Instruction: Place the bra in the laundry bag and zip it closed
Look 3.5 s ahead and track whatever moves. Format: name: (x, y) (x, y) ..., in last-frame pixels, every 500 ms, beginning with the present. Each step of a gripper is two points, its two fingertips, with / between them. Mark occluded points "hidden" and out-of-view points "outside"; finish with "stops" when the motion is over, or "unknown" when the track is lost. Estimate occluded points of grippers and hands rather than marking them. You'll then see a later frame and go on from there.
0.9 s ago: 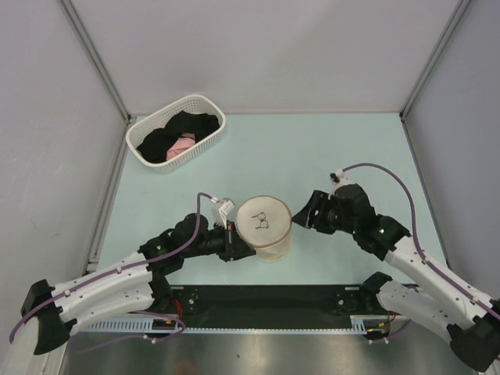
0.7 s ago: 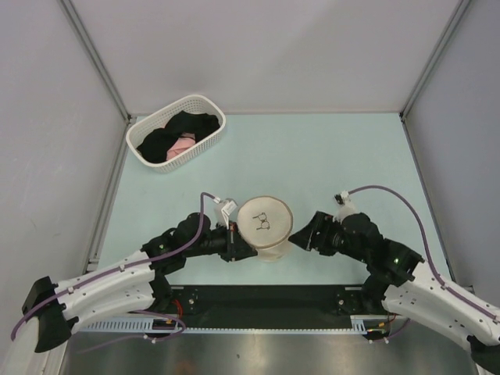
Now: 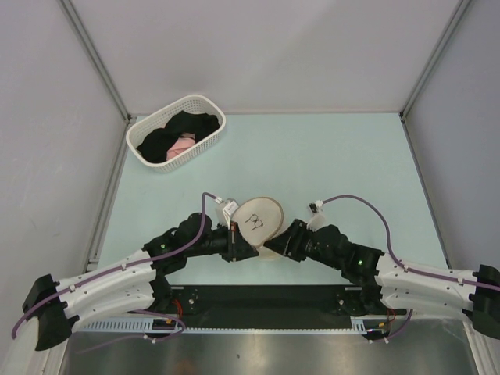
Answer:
round beige mesh laundry bag: (260, 228) (262, 229) (261, 229) (268, 229) (271, 215) (272, 183) (273, 167) (276, 173)
robot's left gripper: (258, 252)/(258, 252) (260, 251)/(260, 251) (260, 250)/(260, 250) (251, 243)/(251, 243) (245, 235)/(245, 235) (249, 185)/(249, 185) (252, 172)/(252, 172) (240, 160)/(258, 163)
robot's right gripper: (265, 243)/(272, 246) (258, 245)/(268, 248) (264, 238)/(266, 239) (280, 231)/(280, 231) (284, 234)/(284, 234) (280, 179)/(280, 179) (279, 173)/(279, 173) (280, 178)/(294, 187)

